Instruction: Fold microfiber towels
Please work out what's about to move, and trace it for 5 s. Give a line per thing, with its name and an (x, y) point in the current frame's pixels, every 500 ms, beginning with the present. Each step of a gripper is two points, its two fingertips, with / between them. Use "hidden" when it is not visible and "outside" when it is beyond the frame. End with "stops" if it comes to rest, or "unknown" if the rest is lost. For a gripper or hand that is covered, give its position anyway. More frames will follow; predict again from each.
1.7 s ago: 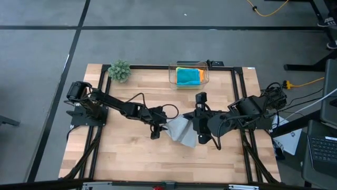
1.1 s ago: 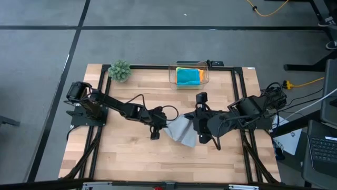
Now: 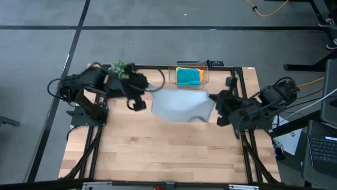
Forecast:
light blue-gray microfiber towel: (182, 105) (182, 97) (184, 102) (178, 85) (173, 88) (174, 117) (180, 129) (176, 121) (179, 112) stops
robot's left gripper: (151, 87)/(151, 87) (146, 76)/(146, 76) (147, 80)/(147, 80) (143, 68)/(143, 68) (145, 77)/(145, 77) (144, 114)/(144, 114) (140, 123)/(140, 123) (145, 110)/(145, 110) (145, 101)/(145, 101) (148, 101)/(148, 101) (148, 101)/(148, 101)
robot's right gripper: (209, 96)/(209, 96) (208, 83)/(208, 83) (201, 81)/(201, 81) (199, 64)/(199, 64) (191, 77)/(191, 76) (194, 109)/(194, 109) (203, 114)/(203, 114) (194, 102)/(194, 102) (196, 93)/(196, 93) (193, 93)/(193, 92) (193, 93)/(193, 92)

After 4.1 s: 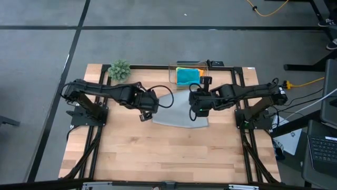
light blue-gray microfiber towel: (180, 110) (180, 110) (180, 110) (180, 113) (179, 130) (179, 140) (180, 126) (180, 110) (179, 119) stops
robot's left gripper: (146, 101)/(146, 101) (148, 101)/(148, 101) (148, 101)/(148, 101) (148, 102)/(148, 102) (148, 121)/(148, 121) (145, 136)/(145, 136) (149, 106)/(149, 106) (149, 94)/(149, 94) (152, 114)/(152, 114) (157, 126)/(157, 126) (156, 129)/(156, 131)
robot's right gripper: (195, 93)/(195, 93) (193, 93)/(193, 92) (193, 93)/(193, 92) (193, 93)/(193, 93) (193, 120)/(193, 119) (201, 133)/(201, 133) (192, 99)/(192, 99) (195, 88)/(195, 88) (195, 109)/(195, 109) (200, 122)/(200, 122) (201, 127)/(202, 125)

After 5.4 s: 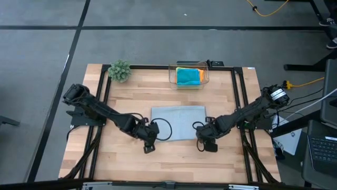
robot's left gripper: (154, 136)/(155, 139) (155, 133)/(156, 137) (153, 122)/(154, 125) (146, 114)/(148, 116) (155, 114)/(156, 116) stops
robot's right gripper: (206, 140)/(206, 134) (208, 142)/(208, 138) (208, 122)/(209, 118) (205, 115)/(207, 112) (205, 116)/(206, 113) (204, 116)/(206, 113) (202, 116)/(204, 114) (202, 113)/(204, 111) (206, 112)/(209, 110) (211, 114)/(213, 110) (217, 113)/(219, 110)

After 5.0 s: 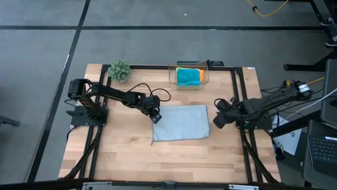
robot's right gripper: (217, 113)/(219, 110) (208, 114)/(211, 112) (206, 111)/(208, 109) (204, 112)/(206, 110) (203, 113)/(205, 111) stops

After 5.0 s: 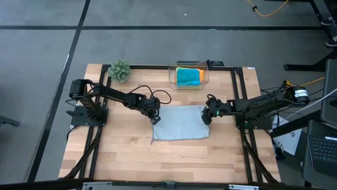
light blue-gray microfiber towel: (181, 123) (181, 123) (181, 123) (181, 120) (181, 115) (182, 113) stops
robot's left gripper: (155, 114)/(155, 114) (155, 114)/(155, 114) (161, 115)/(161, 115) (159, 106)/(159, 106) (156, 101)/(156, 101) (156, 98)/(156, 98) (155, 97)/(157, 98) (155, 97)/(157, 99) (155, 97)/(157, 99) (158, 100)/(159, 102) (159, 101)/(161, 103)
robot's right gripper: (202, 112)/(203, 112) (202, 112)/(202, 112) (201, 112)/(201, 112) (204, 107)/(204, 107) (208, 103)/(208, 102) (210, 102)/(211, 102) (210, 102)/(211, 102) (209, 103)/(213, 101) (209, 104)/(214, 101) stops

